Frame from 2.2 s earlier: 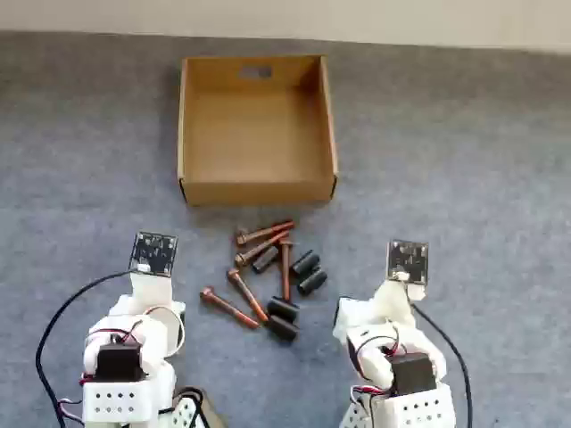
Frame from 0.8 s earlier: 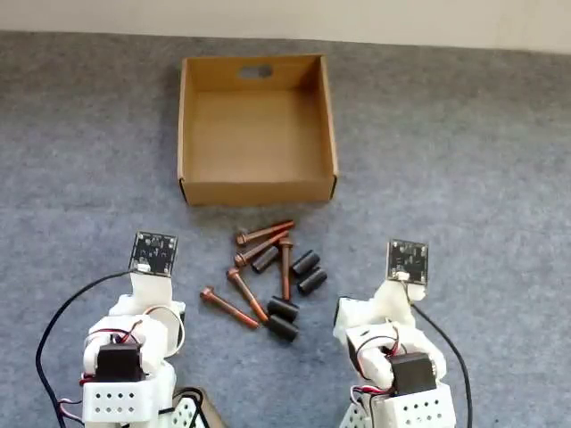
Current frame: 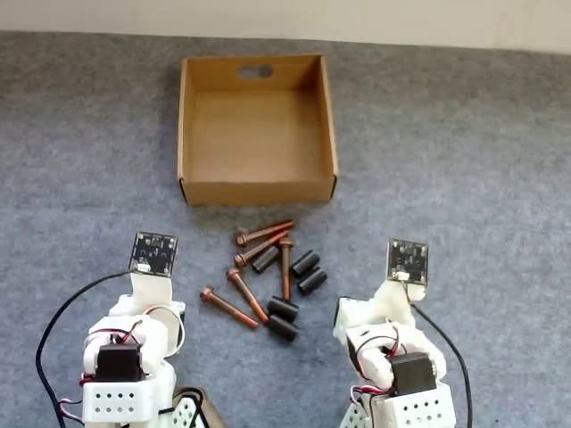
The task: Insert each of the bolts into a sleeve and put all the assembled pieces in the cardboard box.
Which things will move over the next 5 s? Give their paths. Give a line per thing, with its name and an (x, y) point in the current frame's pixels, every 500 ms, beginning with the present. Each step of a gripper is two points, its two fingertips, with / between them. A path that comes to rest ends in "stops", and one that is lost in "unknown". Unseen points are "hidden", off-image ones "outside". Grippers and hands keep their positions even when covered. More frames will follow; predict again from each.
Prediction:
left gripper: (159, 310)/(164, 310) (170, 308)/(176, 309) (170, 302)/(175, 303) (170, 297)/(175, 298) (167, 294)/(172, 295) stops
right gripper: (361, 305)/(367, 305) (348, 307)/(353, 307) (326, 295)/(332, 294) (305, 283)/(310, 281) (336, 226)/(341, 224) (368, 172)/(374, 172) (355, 179)/(360, 178) (345, 197)/(351, 195) (350, 247)/(356, 246) (343, 269)/(352, 266) (311, 287)/(325, 280)

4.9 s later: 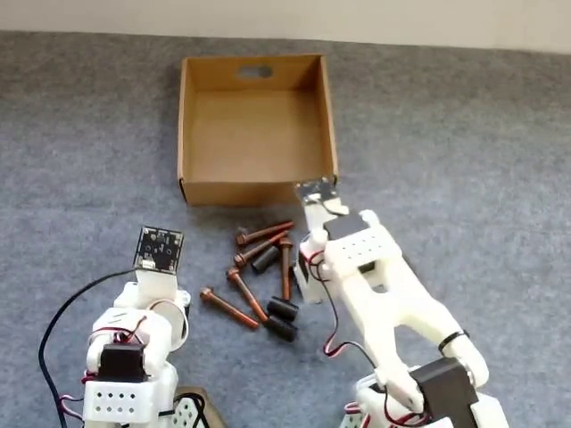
black sleeve: hidden hidden hidden hidden (309, 271) hidden hidden hidden (326, 300) (326, 302) hidden
black sleeve: (304, 264) hidden hidden hidden (301, 250) (301, 250) hidden (301, 250) stops
right gripper: (313, 287)/(327, 281) (301, 287)/(319, 276) (296, 287)/(316, 274) (309, 279)/(328, 269) (319, 267)/(339, 262) (306, 269)/(328, 269) (306, 279)/(327, 282) (317, 293)/(334, 292) (327, 295)/(341, 292) (335, 283)/(350, 280) (331, 294)/(347, 283)

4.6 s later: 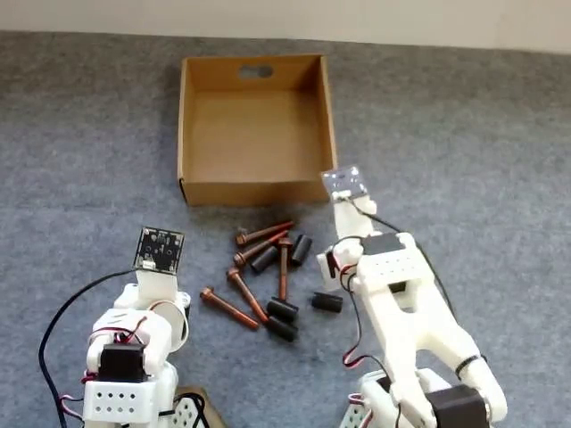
black sleeve: (327, 302) hidden hidden hidden hidden hidden (368, 298) (368, 302) hidden hidden hidden
right gripper: (336, 281)/(352, 277) (329, 297)/(345, 284) (322, 314)/(339, 291) (327, 313)/(337, 294) (342, 298)/(355, 284) (352, 300)/(367, 289) (359, 303)/(378, 296) (358, 304)/(378, 298) (356, 284)/(375, 279) (355, 297)/(376, 289) (357, 303)/(378, 291)

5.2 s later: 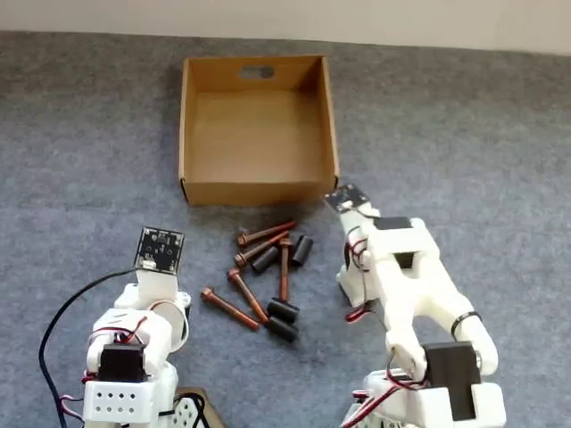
copper bolt: (228, 308) (228, 308) (228, 308) (228, 308) (228, 308) (228, 308) (229, 307) (230, 307) (224, 313) (224, 314) (218, 320)
left gripper: (164, 292)/(170, 293) (164, 292)/(170, 293) (164, 292)/(170, 293) (164, 292)/(170, 293) (151, 271)/(157, 272) (137, 249)/(145, 249) (177, 283)/(190, 284) (198, 294)/(219, 292) (191, 293)/(209, 285) (190, 292)/(206, 285) (190, 297)/(204, 292)
right gripper: (358, 304)/(379, 292) (359, 309)/(378, 296) (360, 309)/(377, 298) (353, 297)/(371, 292) (343, 289)/(362, 285) stops

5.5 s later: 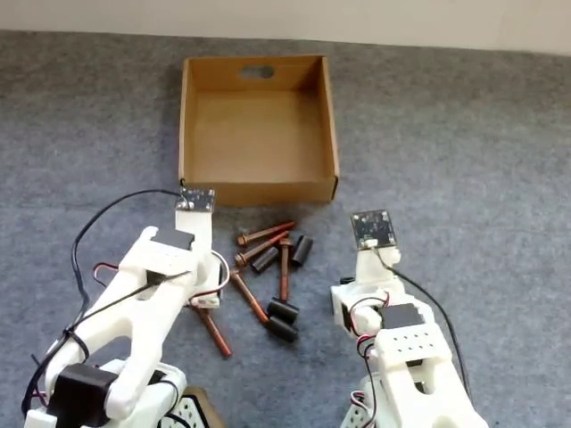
copper bolt: (211, 326) (186, 272) (202, 283) (202, 283) (196, 286) (192, 298) (199, 302) (200, 303) (200, 303) (202, 303) (204, 290)
left gripper: (190, 302)/(203, 300) (161, 259)/(172, 252) (176, 267)/(187, 260) (179, 272)/(190, 264) (179, 277)/(191, 270) (186, 286)/(198, 286) (195, 292)/(208, 294) (195, 296)/(209, 298) (196, 295)/(208, 298) (199, 291)/(211, 294) (202, 276)/(214, 279)

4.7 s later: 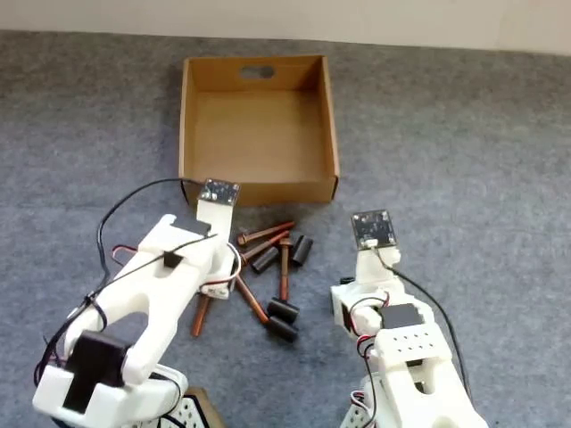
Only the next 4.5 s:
black sleeve: (349, 285) (350, 276) (355, 201) (348, 204) (341, 208) (335, 211) stops
copper bolt: (203, 303) (204, 281) (194, 180) (236, 173) (277, 165) (319, 158) (319, 158) (323, 157) (327, 155) (327, 155)
left gripper: (202, 290)/(213, 292) (203, 267)/(214, 269) (186, 181)/(198, 183) (228, 172)/(241, 175) (271, 163)/(283, 167) (314, 153)/(326, 160) (314, 152)/(326, 160) (318, 151)/(329, 159) (323, 150)/(335, 157) (323, 150)/(335, 157)
right gripper: (341, 289)/(360, 285) (341, 279)/(360, 276) (344, 199)/(366, 195) (336, 203)/(358, 198) (329, 207)/(350, 200) (322, 210)/(342, 202) stops

